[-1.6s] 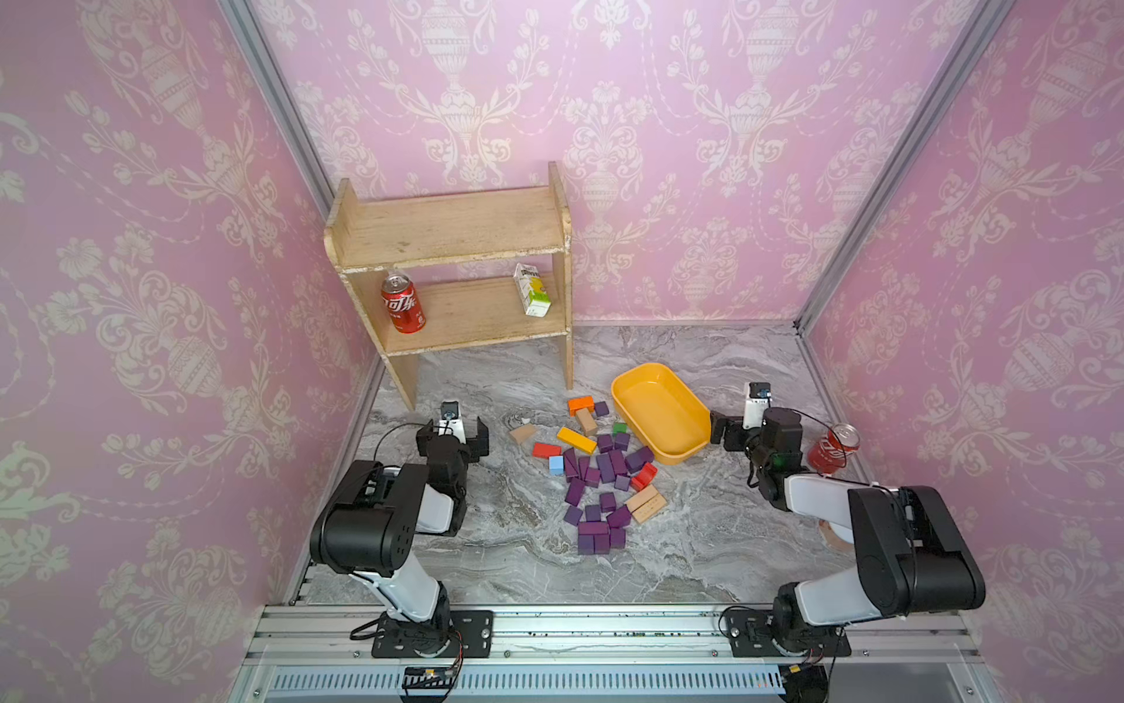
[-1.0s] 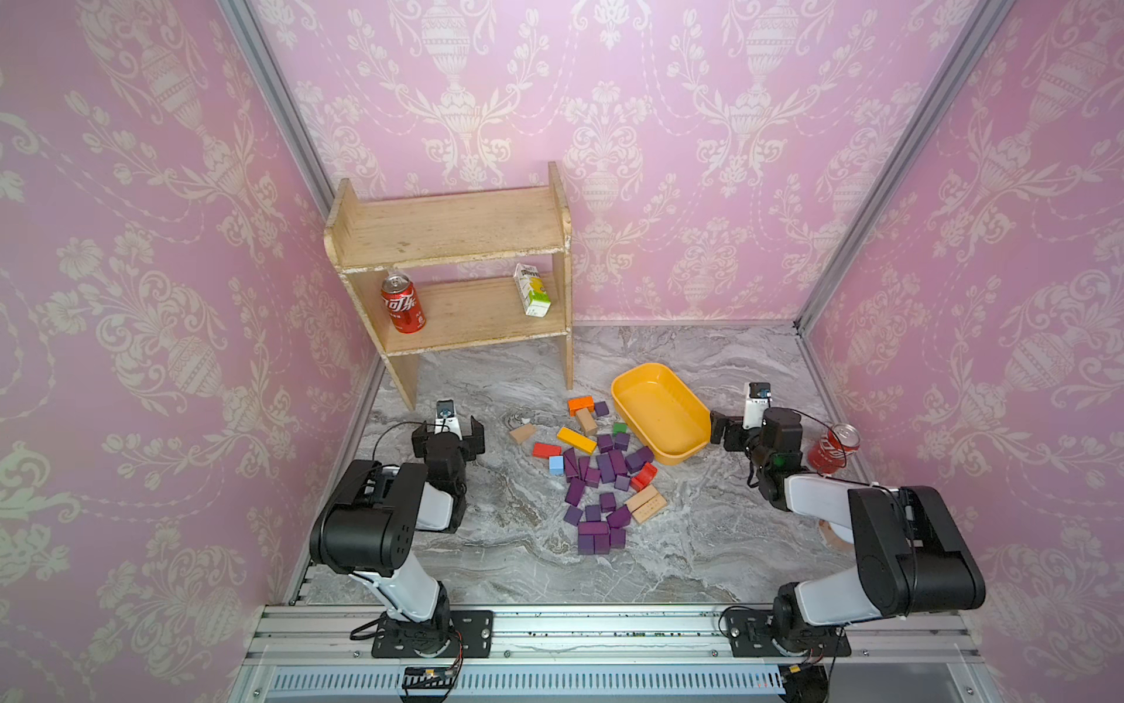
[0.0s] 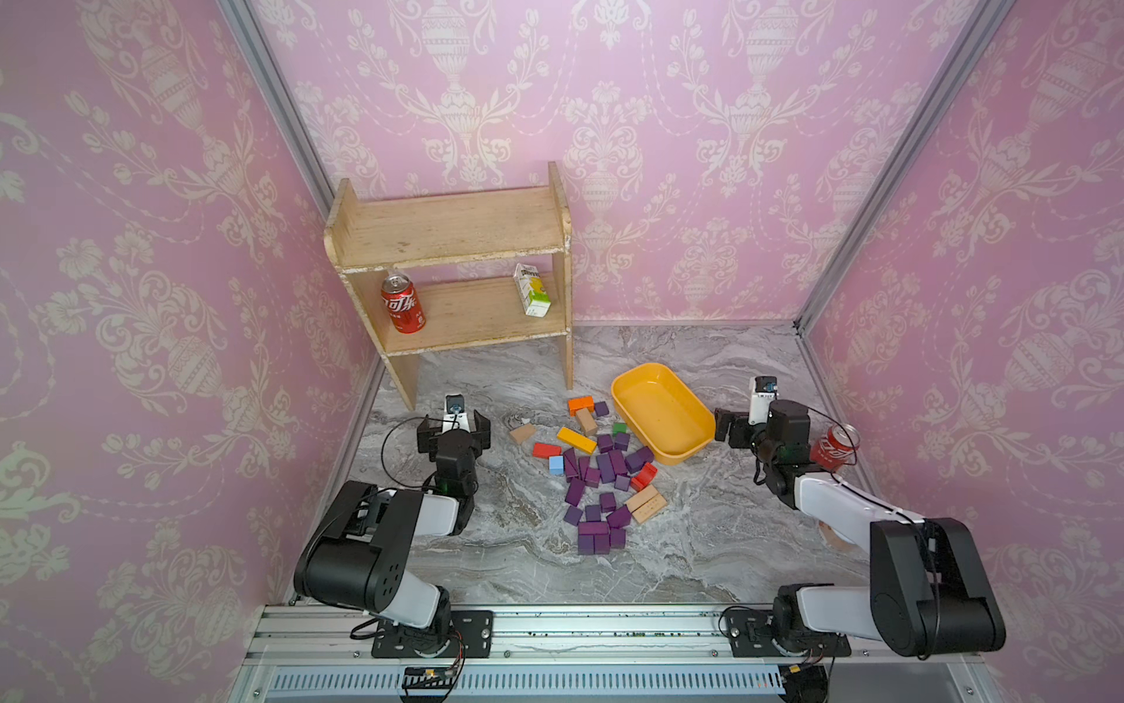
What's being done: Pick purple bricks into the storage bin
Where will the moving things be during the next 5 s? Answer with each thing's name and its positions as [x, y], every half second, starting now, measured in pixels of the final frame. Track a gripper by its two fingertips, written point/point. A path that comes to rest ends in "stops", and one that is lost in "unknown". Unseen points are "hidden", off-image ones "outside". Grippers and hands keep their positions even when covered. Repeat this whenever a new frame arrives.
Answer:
small purple cube: [622, 482] [622, 482] [622, 482] [622, 482] [622, 482] hidden hidden hidden hidden hidden [653, 395]
robot's left gripper: [428, 417]/[473, 413] [465, 407]/[511, 408] [499, 427]/[544, 437] [503, 427]/[547, 438] stops
robot's right gripper: [716, 411]/[759, 412] [665, 437]/[704, 430] [651, 468]/[676, 465] [621, 468]/[641, 466] [619, 469]/[637, 467] [613, 481]/[633, 476] [610, 485]/[629, 480] [614, 486]/[631, 482] [616, 475]/[630, 472] [631, 406]/[645, 405] [652, 383]/[666, 384]

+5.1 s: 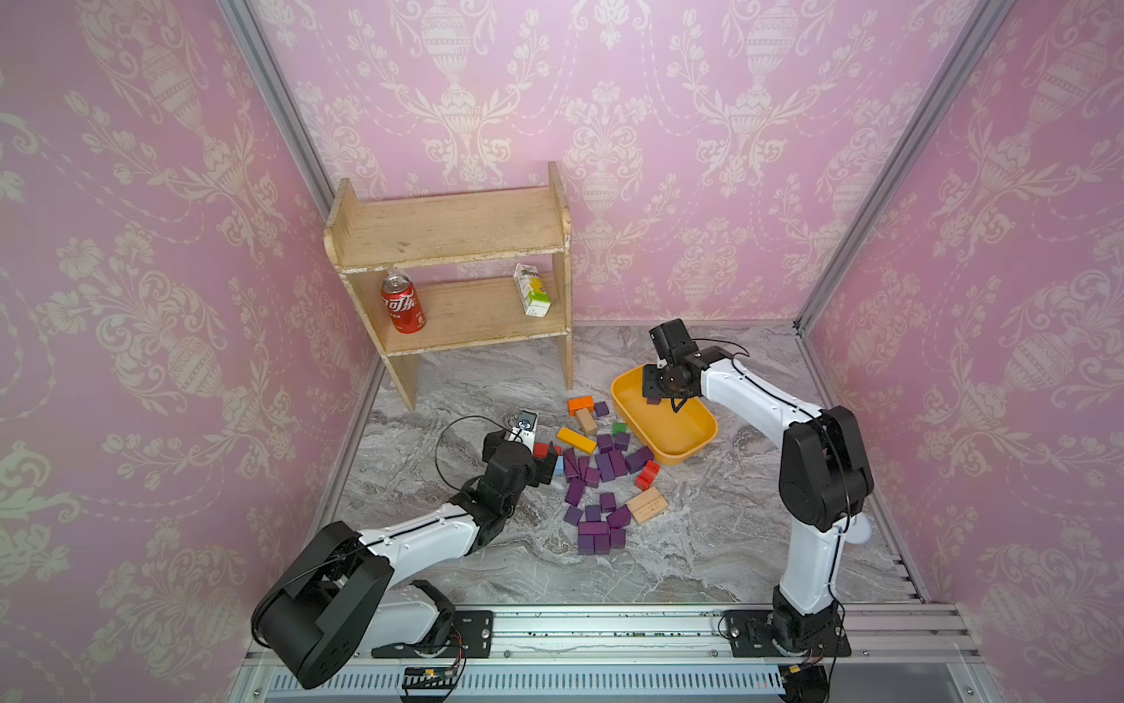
robot's left gripper: [507, 432]/[550, 445] [517, 430]/[559, 444] [539, 433]/[578, 447] [552, 472]/[585, 485] [561, 490]/[584, 499] [565, 496]/[584, 504] [575, 486]/[588, 491] [587, 459]/[600, 464] [636, 412]/[648, 417] [642, 397]/[673, 412] [628, 387]/[668, 408]
robot's right gripper: [647, 385]/[668, 385] [657, 400]/[686, 399] [669, 448]/[697, 442] [673, 454]/[704, 446] [676, 457]/[712, 449] [679, 460]/[718, 452] [679, 464]/[719, 458] [681, 469]/[721, 463] [685, 472]/[727, 467] stops

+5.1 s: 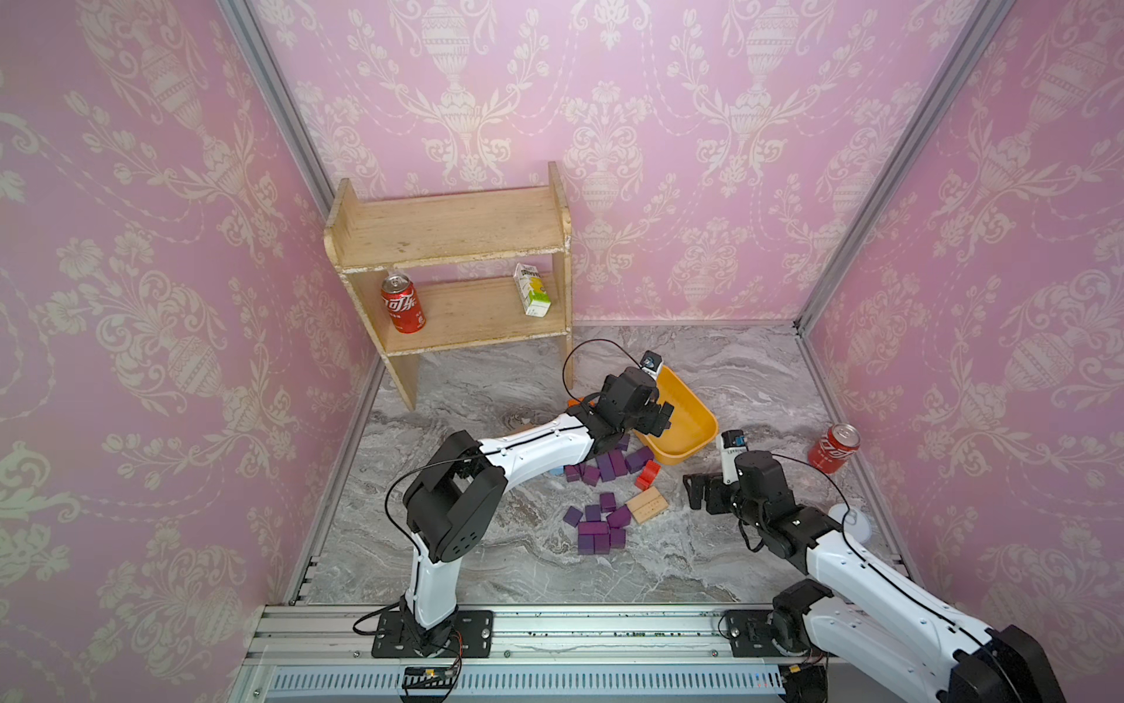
robot's left gripper: [626, 385]/[665, 405] [595, 395]/[635, 417] [540, 424]/[581, 444] [527, 432]/[570, 451] [532, 436]/[574, 455] [528, 437]/[570, 456] [527, 437]/[569, 455] stops
robot's right gripper: [685, 478]/[727, 474] [673, 478]/[713, 473] [647, 473]/[685, 464] [611, 471]/[643, 462] [588, 483]/[609, 469] [583, 481]/[600, 467] [582, 479]/[597, 466] [587, 476]/[596, 468] [593, 463]/[603, 456] [641, 397]/[653, 395] [654, 383]/[667, 382]

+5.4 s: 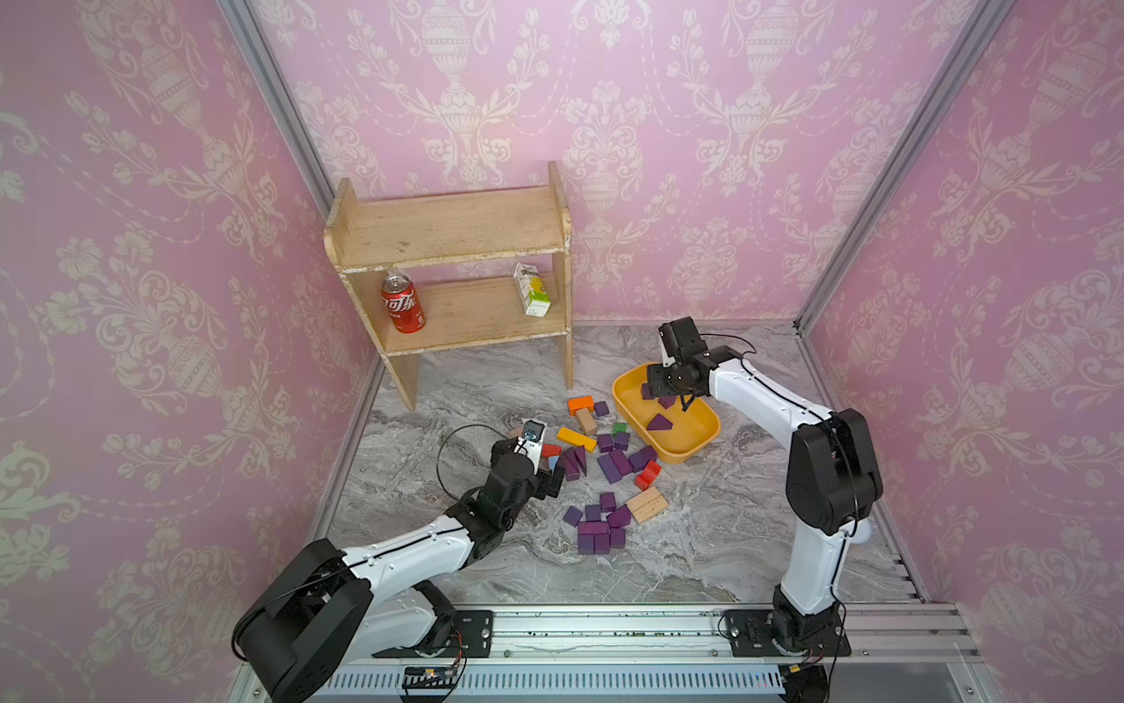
small purple cube: [608, 501] [608, 501] [608, 501] [608, 501] [608, 501] hidden hidden hidden hidden hidden [690, 420]
robot's right gripper: [651, 383]/[677, 381] [613, 416]/[640, 408] [592, 459]/[614, 451] [590, 480]/[611, 470] [598, 495]/[618, 487] [598, 502]/[616, 495] [599, 501]/[612, 495] [599, 464]/[612, 460] [659, 395]/[673, 395] [661, 398]/[692, 397] [650, 406]/[681, 402]

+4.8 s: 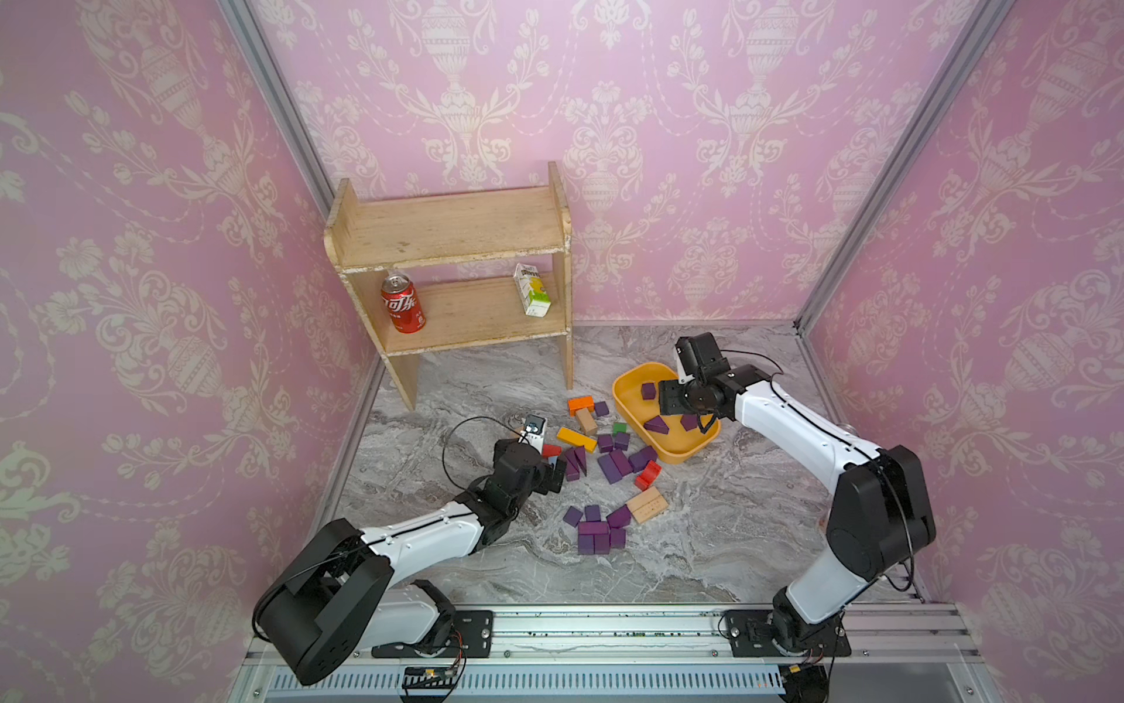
robot's left gripper: [520, 442]/[562, 455] [520, 440]/[563, 453] [527, 430]/[569, 442] [536, 413]/[580, 424] [558, 421]/[599, 433] [566, 429]/[605, 439] [582, 435]/[616, 444] [595, 434]/[622, 442] [597, 437]/[620, 444] [597, 435]/[614, 440] [595, 436]/[611, 440]
robot's right gripper: [660, 400]/[691, 398] [643, 434]/[676, 426] [660, 454]/[704, 439] [659, 461]/[701, 446] [661, 464]/[703, 451] stops

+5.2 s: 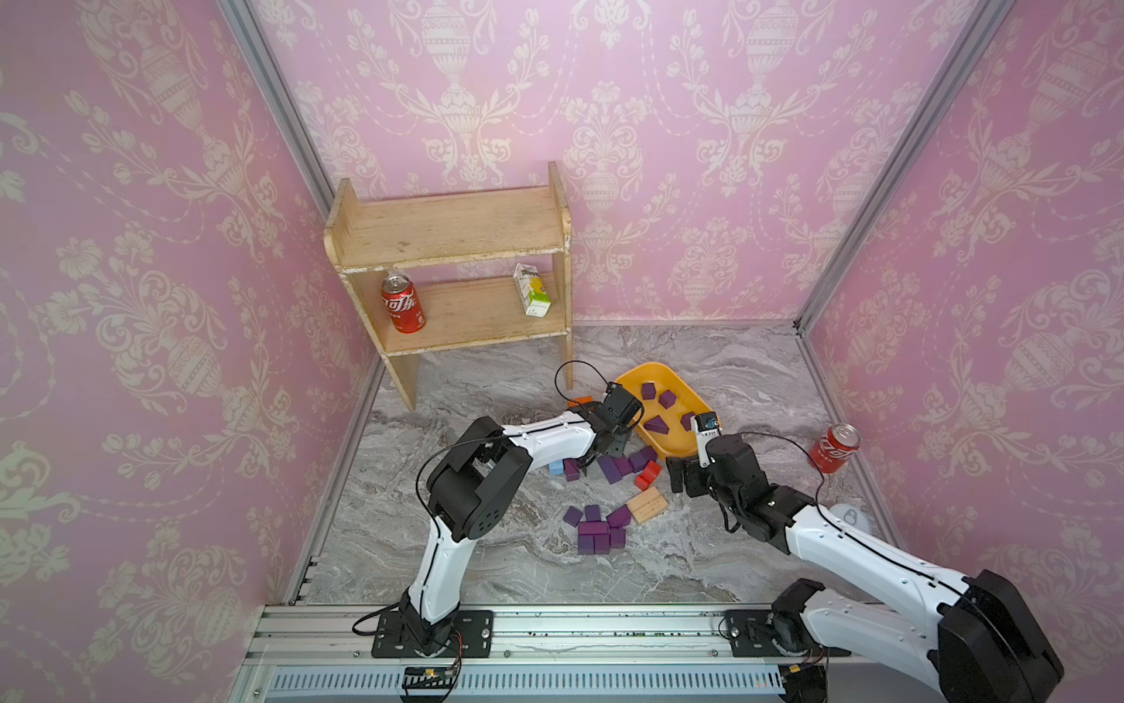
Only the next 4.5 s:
robot's left gripper: [597, 436]/[610, 439] [599, 422]/[612, 425] [621, 389]/[635, 393] [630, 384]/[656, 392] [617, 379]/[658, 394] [589, 374]/[633, 389] [551, 385]/[597, 398] [515, 411]/[560, 423] [501, 435]/[545, 446] [500, 439]/[544, 449]
robot's right gripper: [667, 460]/[710, 450] [669, 460]/[713, 451] [672, 458]/[716, 451] [671, 461]/[715, 454] [671, 462]/[714, 455] [664, 463]/[707, 454] [658, 471]/[699, 460] [653, 474]/[693, 461] [629, 455]/[664, 444] [588, 462]/[611, 454]

